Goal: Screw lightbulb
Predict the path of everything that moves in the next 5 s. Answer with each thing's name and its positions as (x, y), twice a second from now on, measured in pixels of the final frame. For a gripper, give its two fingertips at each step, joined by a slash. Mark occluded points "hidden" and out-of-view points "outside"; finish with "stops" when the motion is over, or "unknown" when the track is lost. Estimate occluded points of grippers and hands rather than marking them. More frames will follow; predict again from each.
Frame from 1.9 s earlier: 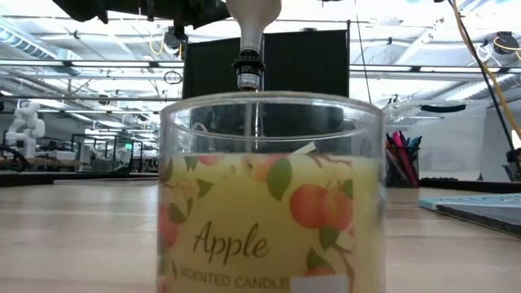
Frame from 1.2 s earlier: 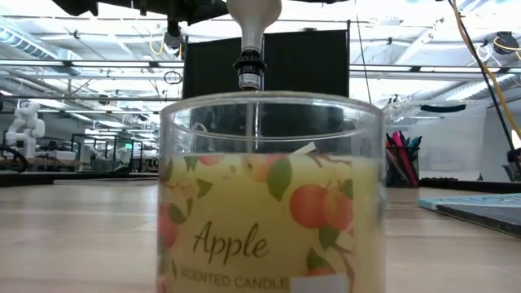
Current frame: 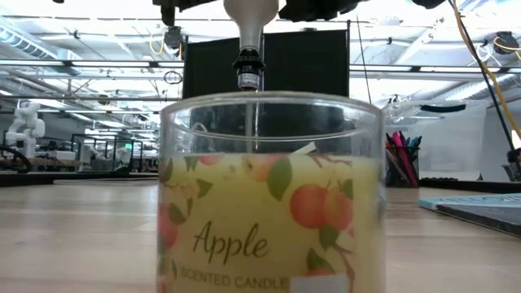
robot's left gripper: outside outside (222, 12)/(222, 12) (224, 9)/(224, 9) (223, 1)/(223, 1) outside outside outside (222, 1)/(222, 1) outside outside
robot's right gripper: (282, 13)/(282, 13) (279, 29)/(279, 29) outside outside outside (277, 3)/(277, 3) (285, 10)/(285, 10) outside outside (281, 0)/(281, 0) (280, 6)/(280, 6)

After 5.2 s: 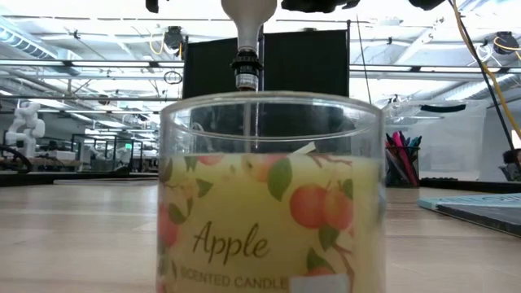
robot's left gripper: outside outside outside (221, 2)/(221, 2) outside outside outside (216, 3)/(216, 3) (212, 19)/(212, 19) outside outside
robot's right gripper: (284, 5)/(284, 5) outside outside outside (280, 4)/(280, 4) (280, 7)/(280, 7) (273, 24)/(277, 25) (247, 40)/(264, 49) (246, 41)/(263, 48) (257, 4)/(275, 17) outside/(287, 5)

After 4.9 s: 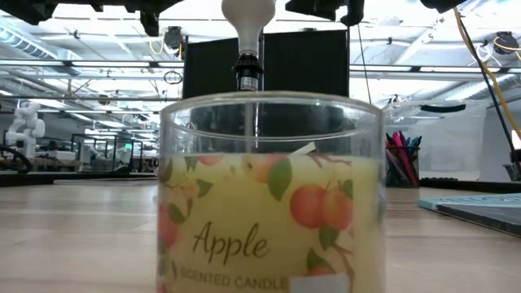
robot's left gripper: outside (202, 4)/(202, 4) (202, 45)/(202, 45) (218, 49)/(218, 49) (220, 38)/(220, 38) (224, 33)/(224, 33) (220, 61)/(220, 61) (230, 98)/(236, 94) (246, 106)/(254, 100) (261, 123)/(265, 121) (264, 131)/(265, 130)
robot's right gripper: outside/(287, 4) (264, 19)/(284, 31) (247, 32)/(265, 42) (241, 42)/(258, 52) (239, 29)/(252, 38) (237, 27)/(247, 34) (235, 31)/(249, 42) (236, 28)/(250, 37) (237, 28)/(250, 37) (237, 31)/(248, 38) (239, 38)/(249, 44)

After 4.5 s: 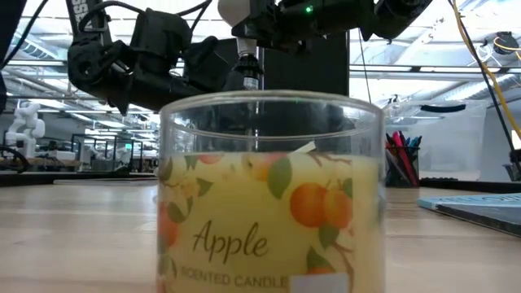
white light bulb: (245, 21) (246, 23) (247, 25) (257, 22) (261, 22) (254, 18) stops
robot's left gripper: (261, 123)/(265, 121) (264, 130)/(265, 130) (264, 139)/(265, 139) (260, 144)/(264, 141) (250, 125)/(255, 120) (237, 102)/(241, 97) (208, 41)/(212, 35) (212, 15)/(216, 7) (217, 13)/(221, 6) (222, 12)/(225, 3) (219, 24)/(223, 17)
robot's right gripper: (236, 30)/(248, 38) (239, 38)/(249, 44) (240, 42)/(246, 47) (245, 48)/(254, 55) (249, 39)/(258, 47) (247, 31)/(256, 40) (264, 18)/(273, 27) (275, 5)/(283, 11) (278, 12)/(279, 12) (279, 6)/(279, 6) (285, 27)/(285, 27)

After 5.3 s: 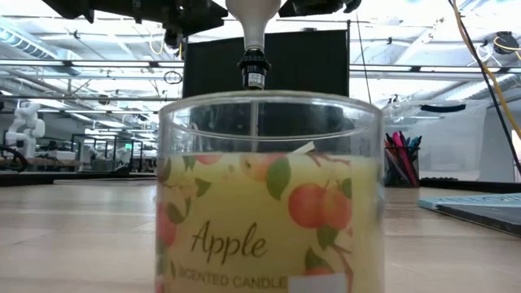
robot's left gripper: (223, 19)/(226, 11) (228, 10)/(228, 8) (228, 6)/(228, 4) (229, 15)/(230, 13) (219, 28)/(220, 27) (226, 28)/(226, 27) (225, 29)/(226, 27) (225, 29)/(226, 27) (230, 33)/(230, 31) (229, 65)/(230, 63) (249, 112)/(251, 111)
robot's right gripper: (283, 15)/(283, 15) (284, 5)/(284, 5) (284, 12)/(284, 12) (294, 27)/(294, 27) (291, 28)/(291, 28) (265, 28)/(266, 29) (253, 27)/(272, 39) (244, 24)/(259, 34) (245, 29)/(256, 36) (248, 31)/(256, 37) (249, 32)/(257, 38)

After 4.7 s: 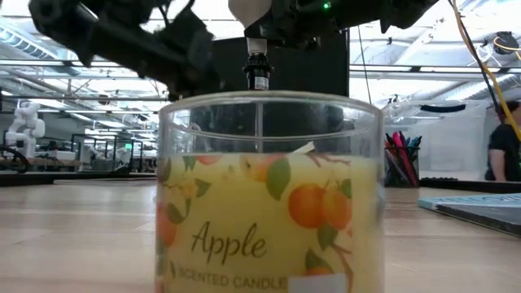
white light bulb: (256, 20) (256, 21) (256, 21) (255, 21) (252, 20) (255, 15) (268, 6) (297, 11) (310, 44) (323, 76) (319, 127)
lamp stand with black socket: (259, 123) (260, 123) (260, 124) (261, 123) (264, 123) (265, 122) (265, 120) (261, 115) (256, 109) (250, 103) (250, 102)
robot's left gripper: (236, 91)/(237, 90) (251, 117)/(259, 115) (265, 106)/(274, 101) (269, 111)/(270, 110) (273, 115)/(274, 114) (274, 116)/(274, 115) (272, 121)/(274, 118) (267, 90)/(271, 84) (258, 70)/(262, 62) stops
robot's right gripper: (248, 31)/(257, 38) (249, 33)/(257, 39) (249, 33)/(257, 39) (249, 32)/(257, 39) (246, 30)/(253, 37) (247, 23)/(254, 31) (256, 0)/(263, 8) (295, 15)/(302, 18) (315, 46)/(322, 48) (328, 88)/(334, 90) (336, 141)/(344, 140)

